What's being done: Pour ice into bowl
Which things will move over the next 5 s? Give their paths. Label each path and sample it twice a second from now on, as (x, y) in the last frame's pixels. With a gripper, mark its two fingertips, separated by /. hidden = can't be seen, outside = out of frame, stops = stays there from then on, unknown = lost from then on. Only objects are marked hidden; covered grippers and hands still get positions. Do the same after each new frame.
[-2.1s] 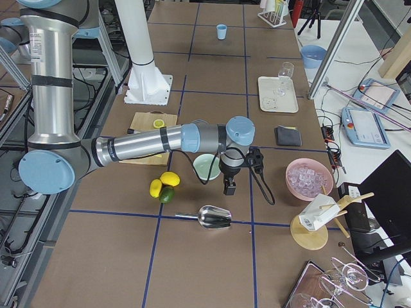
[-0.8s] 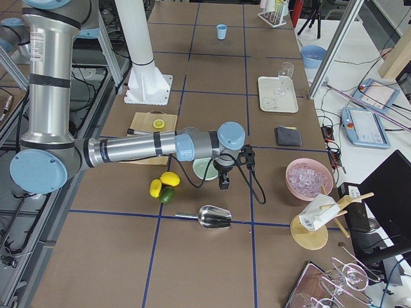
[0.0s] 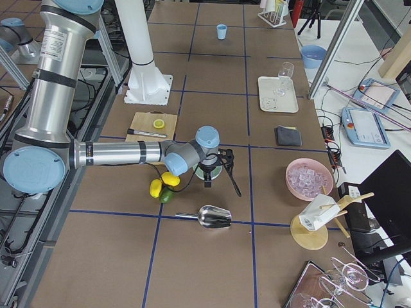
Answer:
pale green bowl: (207, 167) (207, 167) (208, 163) (218, 132) (225, 99) (223, 88) (220, 77) stops
robot's left gripper: outside outside outside outside outside outside outside outside outside/(230, 1) (231, 8)/(227, 11) (222, 10)/(220, 14)
robot's right gripper: (207, 167)/(208, 184) (206, 171)/(206, 187) (207, 175)/(208, 181) (216, 143)/(216, 144) (221, 93)/(220, 94) (216, 76)/(216, 76) (214, 82)/(214, 83) (219, 76)/(216, 81) (232, 67)/(223, 80) (234, 72)/(225, 86) (233, 72)/(225, 86)

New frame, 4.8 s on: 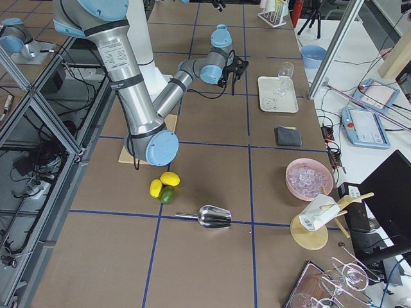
robot's left gripper: (225, 7)/(221, 11) (220, 13)/(219, 17) (218, 16)/(216, 21) (214, 21)/(212, 26) (214, 26)/(212, 31) (215, 29)/(213, 35) (217, 28)/(215, 34) (220, 29)/(220, 35) (224, 29)/(224, 36) stops

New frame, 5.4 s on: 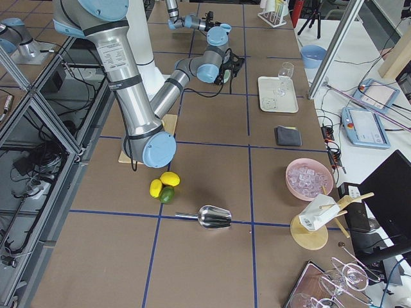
robot's left gripper: (227, 28)/(228, 33) (229, 26)/(228, 31) (228, 27)/(224, 35) (222, 43)/(218, 51) (223, 50)/(219, 59) (224, 51)/(220, 59) (226, 53)/(222, 59) (227, 52)/(225, 56) (228, 50)/(225, 54) (228, 50)/(225, 58) (226, 46)/(222, 55)
robot's right gripper: (229, 69)/(221, 83) (229, 70)/(221, 84) (229, 72)/(221, 86) (229, 75)/(220, 89) (229, 78)/(220, 92) stops

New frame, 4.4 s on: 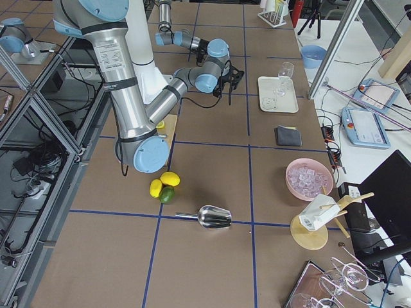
light blue cup: hidden hidden (219, 39) (220, 33) (222, 27) (222, 27) (222, 28) (223, 30) (222, 32) stops
robot's left gripper: (229, 49)/(225, 56) (226, 48)/(222, 57) (223, 37)/(221, 45) (224, 30)/(223, 37) (225, 24)/(225, 31) (225, 24)/(226, 29) (226, 26)/(227, 31) (226, 27)/(227, 32) (225, 30)/(226, 34) (225, 31)/(225, 35) (223, 31)/(223, 38)

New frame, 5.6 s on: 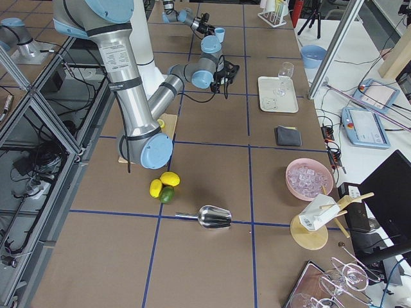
pale green bowl: (220, 76) (220, 76) (220, 76) (220, 76) (220, 76) (220, 76) (220, 76) (220, 75) (220, 88) (220, 113) (215, 137)
robot's left gripper: (219, 33)/(217, 40) (213, 30)/(208, 37) (209, 26)/(202, 32) (211, 21)/(205, 26) (219, 14)/(213, 18) (221, 13)/(215, 17) (221, 13)/(216, 17) (221, 13)/(216, 17) (220, 13)/(214, 16) (221, 10)/(217, 14) (230, 4)/(226, 10)
robot's right gripper: (226, 78)/(218, 92) (225, 77)/(218, 90) (220, 72)/(214, 85) (216, 67)/(210, 80) (220, 69)/(213, 80) (221, 76)/(216, 85) (217, 80)/(214, 87) (216, 80)/(215, 81) (217, 88)/(216, 89) (217, 122)/(217, 123) (213, 162)/(213, 163)

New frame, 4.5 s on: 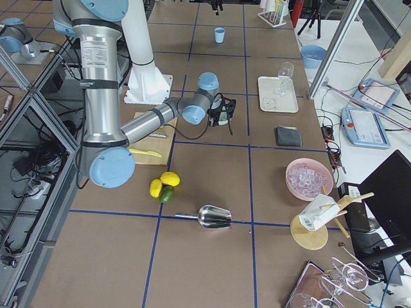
pale green bowl: (220, 115) (215, 139) (211, 161) (210, 160) (210, 159) (209, 158) hidden hidden hidden hidden (209, 158)
robot's left gripper: (222, 10)/(218, 14) (231, 4)/(227, 9) (232, 3)/(228, 8) (232, 3)/(228, 8) (230, 5)/(226, 9) (228, 2)/(224, 6) outside outside outside outside outside
robot's right gripper: (217, 125)/(217, 126) (213, 164)/(213, 165) (210, 172)/(210, 173) (211, 162)/(209, 172) (216, 163)/(213, 182) (221, 185)/(222, 207) (225, 189)/(228, 212) (226, 184)/(229, 207) (224, 180)/(228, 202) stops

